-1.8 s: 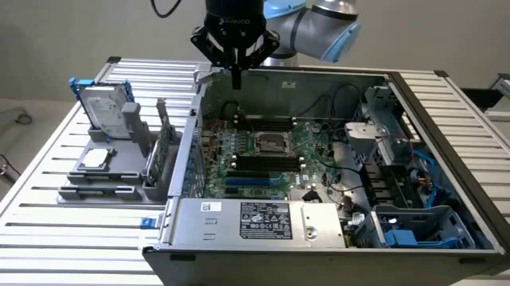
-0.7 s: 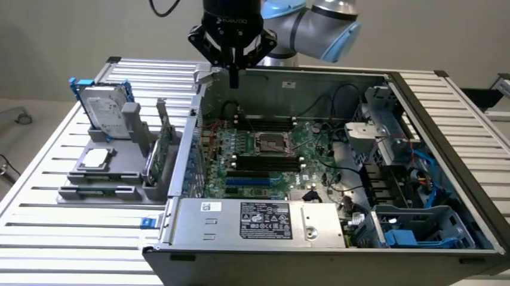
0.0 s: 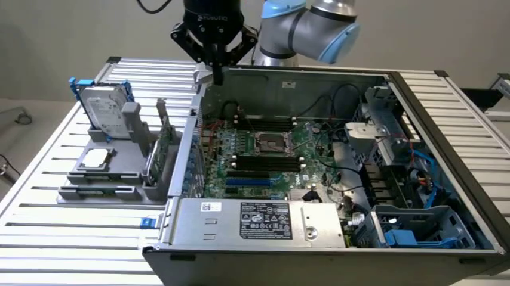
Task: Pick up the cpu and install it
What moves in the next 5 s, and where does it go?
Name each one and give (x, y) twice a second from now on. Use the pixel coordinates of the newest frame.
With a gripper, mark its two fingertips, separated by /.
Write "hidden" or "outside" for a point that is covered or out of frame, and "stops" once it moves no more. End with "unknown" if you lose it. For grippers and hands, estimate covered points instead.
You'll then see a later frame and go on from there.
gripper: (219, 82)/(218, 82) (206, 81)/(206, 81) (193, 80)/(193, 80) (180, 79)/(180, 79) (168, 78)/(168, 78) (156, 78)/(156, 78) (145, 78)/(144, 78) (133, 78)/(133, 78) (122, 79)/(122, 79) (111, 79)/(111, 79) (99, 80)/(98, 80)

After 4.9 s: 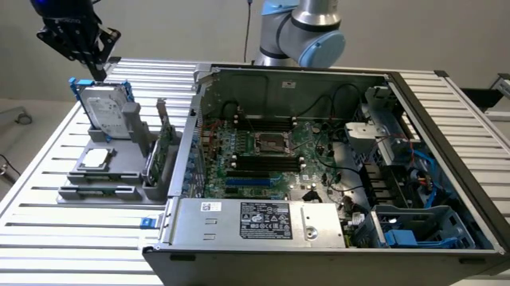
gripper: (101, 80)/(101, 80) (89, 81)/(89, 81) (82, 85)/(82, 85) (80, 87)/(79, 87) (79, 88)/(79, 88) (79, 88)/(79, 88) (79, 88)/(79, 88) (81, 88)/(77, 88) (86, 88)/(71, 87) (90, 91)/(66, 89) (89, 93)/(66, 92)

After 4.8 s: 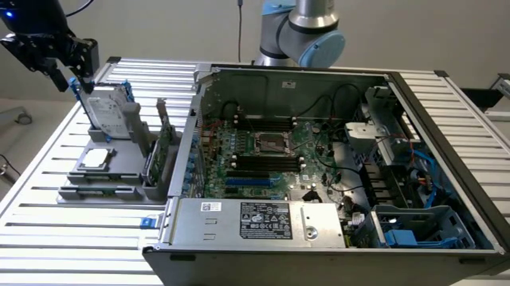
gripper: (90, 92)/(66, 91) (88, 95)/(64, 93) (88, 99)/(63, 97) (88, 103)/(63, 102) (88, 107)/(63, 107) (88, 113)/(64, 112) (89, 118)/(63, 117) (89, 122)/(63, 122) (88, 128)/(63, 128) (90, 132)/(65, 133) (93, 136)/(66, 137)

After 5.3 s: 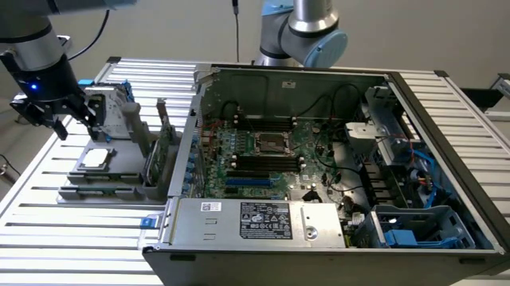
gripper: (95, 138)/(66, 138) (97, 141)/(69, 142) (99, 144)/(71, 145) (100, 147)/(73, 147) (102, 150)/(75, 150) (104, 153)/(78, 153) (106, 155)/(80, 156) stops

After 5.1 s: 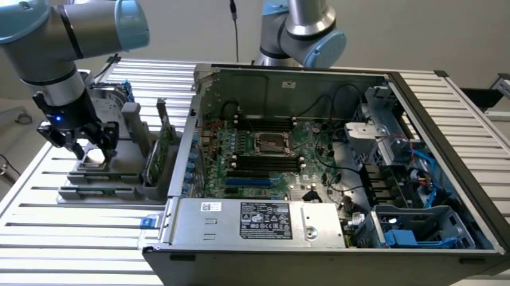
square silver CPU: (95, 157) (95, 157) (95, 157) (95, 157) (95, 157) (95, 157) (95, 157) (95, 157) (92, 153) (89, 147) (85, 139)
gripper: (108, 158)/(83, 158) (108, 159)/(83, 159) (109, 159)/(84, 159) (109, 159)/(84, 159) (109, 160)/(84, 159) (107, 160)/(86, 160) (107, 160)/(86, 159) (107, 160)/(86, 159) (106, 157)/(84, 156) (102, 151)/(80, 150) (98, 143)/(75, 142)

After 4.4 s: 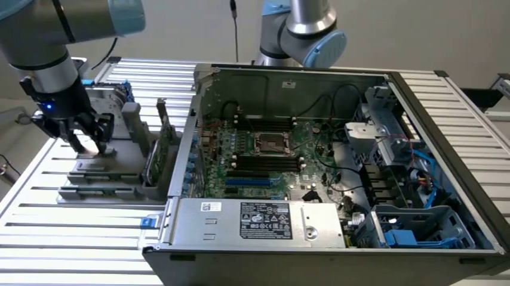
square silver CPU: (90, 149) (86, 140) (82, 132) (78, 124) (76, 116) (81, 107) (86, 97) (94, 88) (102, 77) (113, 70) (124, 67)
gripper: (103, 152)/(81, 151) (99, 145)/(76, 144) (94, 137)/(71, 136) (90, 129)/(66, 128) (89, 121)/(64, 120) (93, 112)/(67, 111) (100, 103)/(74, 101) (108, 92)/(81, 91) (117, 82)/(89, 80) (128, 75)/(99, 73) (141, 71)/(111, 68)

